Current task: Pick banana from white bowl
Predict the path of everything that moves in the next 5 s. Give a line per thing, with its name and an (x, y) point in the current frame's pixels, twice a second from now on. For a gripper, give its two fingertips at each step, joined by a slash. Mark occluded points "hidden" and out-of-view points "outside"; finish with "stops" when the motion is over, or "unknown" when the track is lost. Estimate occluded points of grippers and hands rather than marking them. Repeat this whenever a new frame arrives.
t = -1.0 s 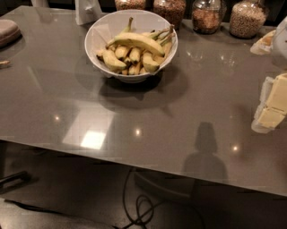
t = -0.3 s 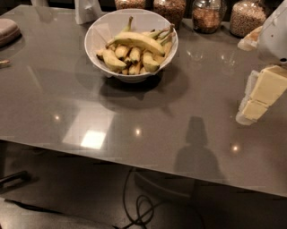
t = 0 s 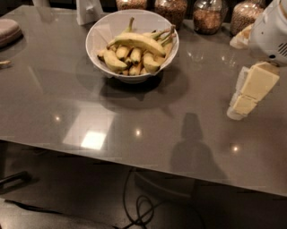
robot gripper: (233, 116)/(231, 43) (227, 112)/(227, 41) (212, 96)/(217, 30) (186, 67)/(197, 8) (165, 47)/(180, 0) (163, 49)/(177, 0) (155, 51)/(169, 0) (148, 50)/(162, 1) (141, 45)/(156, 4) (140, 39)/(151, 12) (140, 38)/(149, 19)

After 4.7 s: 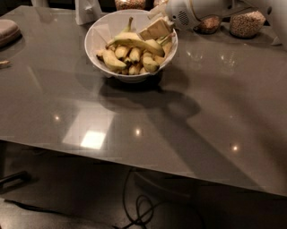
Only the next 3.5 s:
yellow banana: (136, 42) (136, 42) (136, 42) (136, 42) (136, 42) (136, 42) (138, 39) (139, 33)
robot gripper: (140, 37)/(149, 15) (140, 39)/(148, 20) (139, 42)/(148, 25) (139, 45)/(147, 30) (140, 47)/(147, 34) (141, 47)/(147, 34) (142, 43)/(148, 31) (143, 38)/(150, 25)

